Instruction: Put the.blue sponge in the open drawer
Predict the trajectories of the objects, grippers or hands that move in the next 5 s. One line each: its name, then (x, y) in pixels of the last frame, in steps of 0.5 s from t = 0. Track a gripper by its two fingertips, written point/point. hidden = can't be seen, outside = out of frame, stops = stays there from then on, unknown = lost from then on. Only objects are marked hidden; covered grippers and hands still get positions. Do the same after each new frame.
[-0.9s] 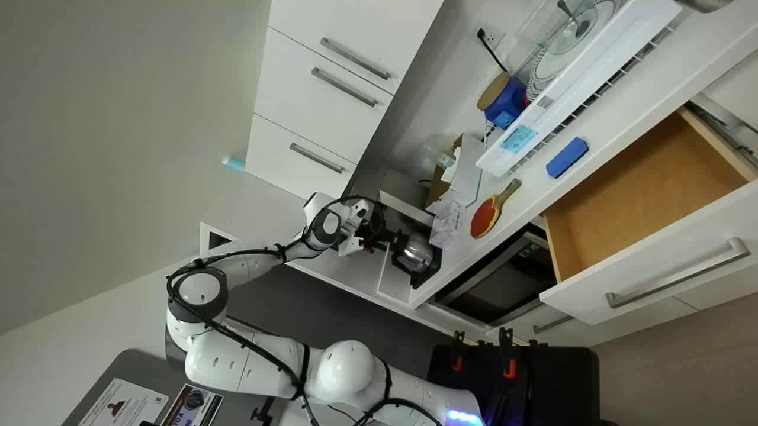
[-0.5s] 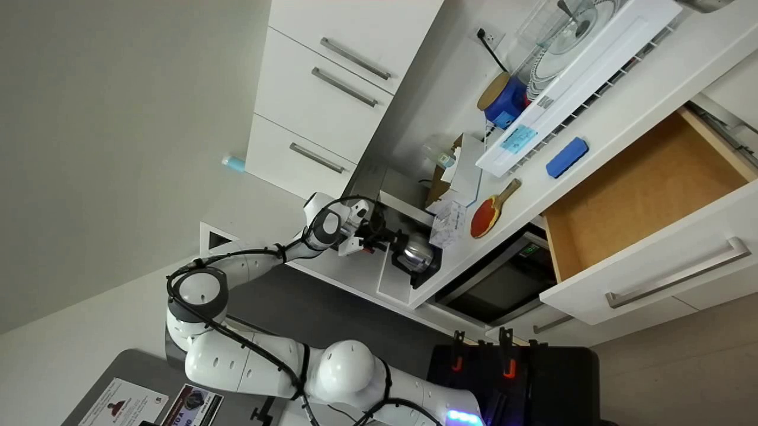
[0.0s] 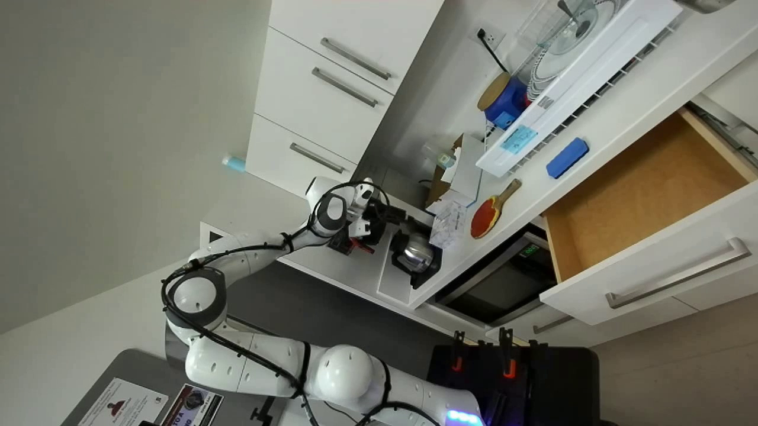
blue sponge: (567, 157) (567, 157) (567, 157) (567, 157) (567, 157) (567, 157) (567, 157) (570, 156) (572, 154) (582, 185) (596, 221)
gripper: (412, 221)/(399, 223) (444, 187)/(433, 185) (494, 176)/(483, 167) (499, 178)/(488, 167) (524, 167)/(514, 152) (555, 157)/(545, 142) (575, 153)/(563, 136) (579, 149)/(571, 139) (588, 147)/(581, 136) (601, 182)/(596, 168) (615, 220)/(609, 203)

